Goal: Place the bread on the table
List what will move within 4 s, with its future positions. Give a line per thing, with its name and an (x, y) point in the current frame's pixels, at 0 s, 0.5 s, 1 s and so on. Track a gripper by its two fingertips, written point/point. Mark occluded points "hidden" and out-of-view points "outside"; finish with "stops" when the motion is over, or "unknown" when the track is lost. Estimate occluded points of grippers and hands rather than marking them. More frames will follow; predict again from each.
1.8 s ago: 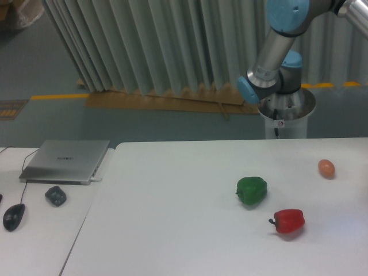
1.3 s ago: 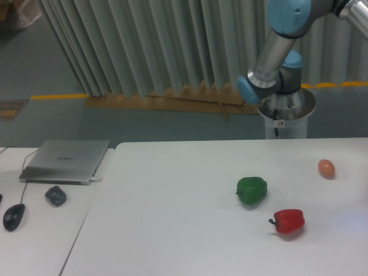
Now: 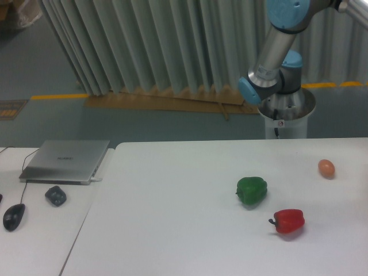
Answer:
pale yellow bread loaf: hidden hidden (354, 219) (350, 232) (345, 244) (341, 248) (338, 251) stops
gripper: outside outside outside/(361, 196) (363, 240)/(345, 230) outside/(339, 224) outside/(366, 200) outside outside outside

